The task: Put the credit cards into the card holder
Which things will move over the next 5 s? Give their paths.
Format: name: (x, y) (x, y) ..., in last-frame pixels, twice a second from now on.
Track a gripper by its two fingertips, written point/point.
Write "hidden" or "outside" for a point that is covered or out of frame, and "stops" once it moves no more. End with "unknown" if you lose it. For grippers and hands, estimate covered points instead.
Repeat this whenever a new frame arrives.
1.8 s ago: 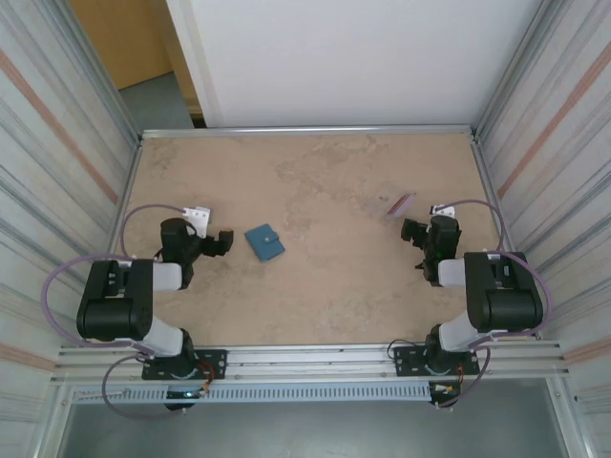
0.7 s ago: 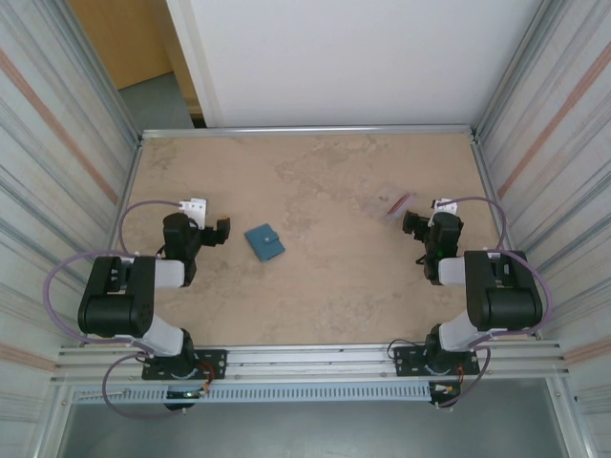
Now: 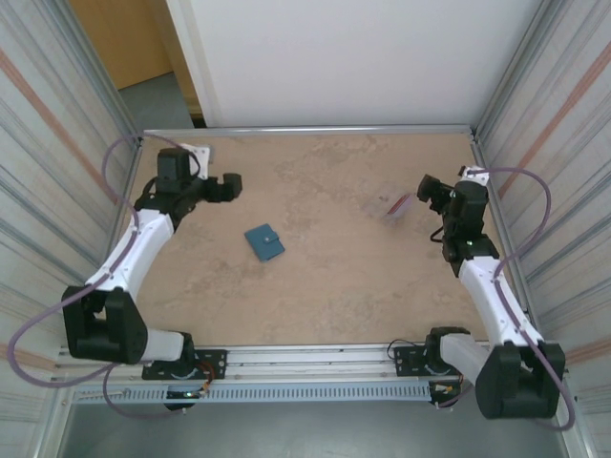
teal card holder: (264, 242) (264, 242) (264, 242) (264, 242) (264, 242) (267, 241) (272, 239) (279, 239) (281, 219) (277, 204) (272, 209)
robot's left gripper: (205, 180)/(237, 181) (237, 244)/(252, 235) (251, 246)/(259, 239) (252, 250)/(258, 244) (252, 250)/(258, 244) (255, 239)/(261, 234) (261, 238)/(266, 233) (258, 243)/(271, 232) (261, 219)/(271, 209) (266, 204)/(269, 200) (266, 206)/(267, 206)
robot's right gripper: (432, 179)/(466, 192) (351, 209)/(382, 211) (302, 209)/(319, 211) (279, 220)/(293, 222) (273, 231)/(283, 233) (273, 233)/(281, 235) (275, 233)/(282, 235) (281, 232)/(283, 233) (293, 210)/(294, 211) (279, 197)/(280, 197) (293, 193)/(303, 196)

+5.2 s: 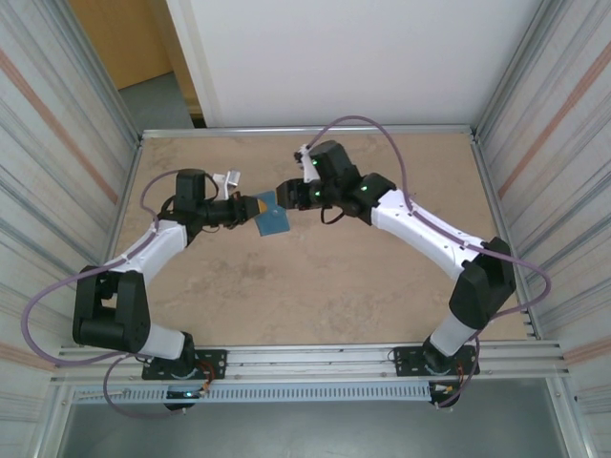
teal card holder: (270, 213) (273, 216) (273, 218) (274, 217) (276, 219) (279, 220) (285, 226) (301, 251) (303, 263) stops
robot's left gripper: (265, 210)/(266, 209) (267, 212)/(268, 212) (269, 214)/(269, 214) (269, 213)/(270, 212) (270, 215)/(271, 214) (275, 216)/(275, 216) (277, 219)/(278, 218) (300, 250)/(301, 250) (295, 260)/(305, 255) (266, 236)/(285, 236) (257, 239)/(276, 238)
robot's right gripper: (280, 195)/(293, 194) (275, 215)/(288, 211) (274, 217)/(287, 213) (273, 216)/(287, 212) (276, 217)/(290, 214) (286, 218)/(299, 215) (315, 219)/(326, 218) (337, 231)/(350, 230) (340, 247)/(353, 247) (324, 246)/(336, 246) (306, 244)/(317, 245)

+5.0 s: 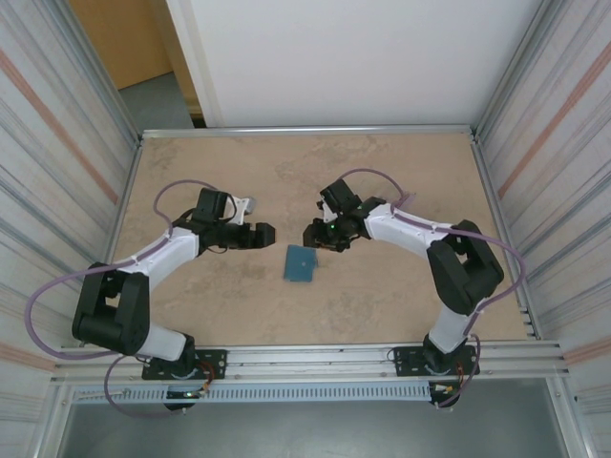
teal card holder: (300, 263) (300, 263) (300, 263) (300, 263) (300, 263) (301, 263) (302, 261) (302, 253) (300, 247) (296, 242) (296, 240)
robot's left gripper: (257, 239)/(276, 238) (249, 229)/(272, 233) (241, 224)/(265, 232) (258, 215)/(278, 238) (291, 242)/(289, 266) (301, 263)/(294, 282) (305, 260)/(300, 276) (291, 253)/(291, 261) (278, 231)/(283, 243) (263, 225)/(274, 240) (265, 234)/(271, 241)
robot's right gripper: (306, 244)/(317, 245) (289, 237)/(295, 238) (312, 262)/(315, 262) (320, 259)/(322, 259) stops

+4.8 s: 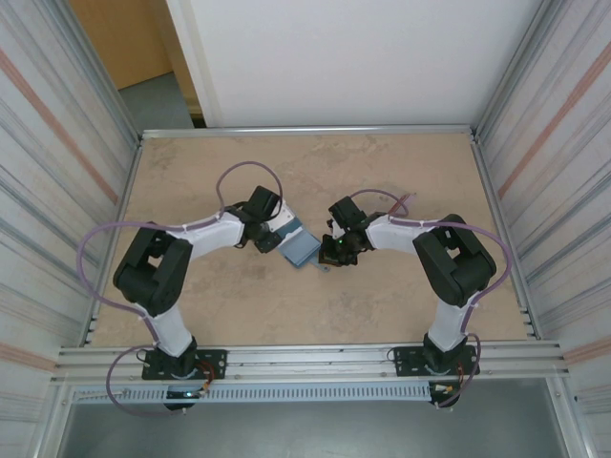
robot's left gripper: (263, 227)/(273, 240) (272, 248)/(276, 255) (280, 252)/(285, 260) (290, 231)/(296, 238) (283, 241)/(289, 247) (308, 245)/(310, 263) (313, 255)/(311, 269) (312, 254)/(311, 265) (310, 254)/(309, 261) stops
robot's right gripper: (321, 262)/(321, 262) (327, 260)/(328, 261) (332, 257)/(333, 258) (329, 255)/(330, 255) (329, 256)/(330, 256) (332, 257)/(333, 257) (330, 252)/(331, 252) stops

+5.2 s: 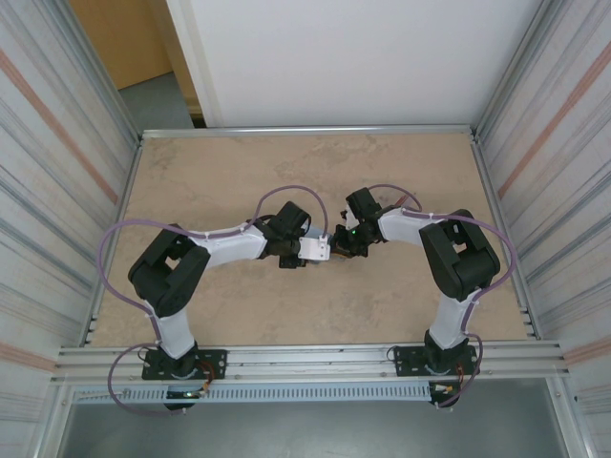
robot's left gripper: (308, 254)/(308, 257) (307, 254)/(307, 254) (307, 245)/(307, 254) (308, 239)/(311, 253) (305, 238)/(307, 246) (302, 238)/(302, 239) (302, 237)/(303, 240) (309, 249)/(309, 249) (321, 247)/(321, 248) (314, 247)/(314, 248) (307, 241)/(307, 242)
robot's right gripper: (330, 252)/(332, 253) (330, 252)/(332, 253) (330, 252)/(332, 253) (330, 252)/(332, 253) (330, 252)/(332, 253) (330, 252)/(331, 252) (322, 236)/(323, 237) (326, 250)/(327, 250) stops

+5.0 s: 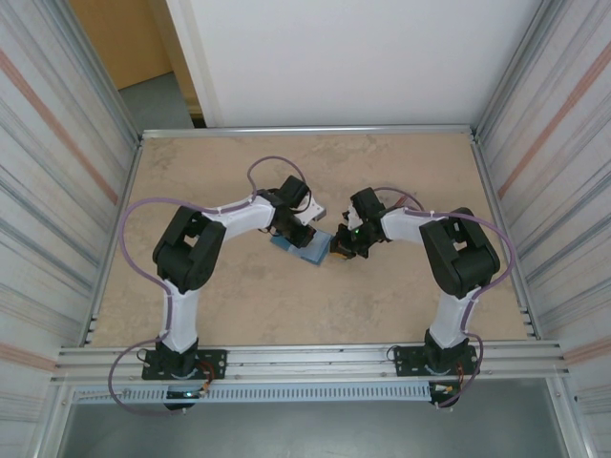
robot's left gripper: (307, 241)/(307, 242) (306, 241)/(306, 241) (304, 241)/(304, 241) (294, 217)/(297, 219) (298, 233)/(299, 234) (289, 245)/(291, 246) (281, 226)/(295, 232) (285, 195)/(303, 206) (290, 209)/(311, 222) stops
robot's right gripper: (330, 252)/(331, 253) (318, 229)/(319, 229) (318, 236)/(319, 237) (318, 236)/(319, 237) (318, 237)/(319, 237) (322, 231)/(328, 233) (366, 202)/(392, 207) (401, 190)/(431, 205) (384, 201)/(409, 216) (385, 210)/(403, 220) (389, 220)/(399, 225)

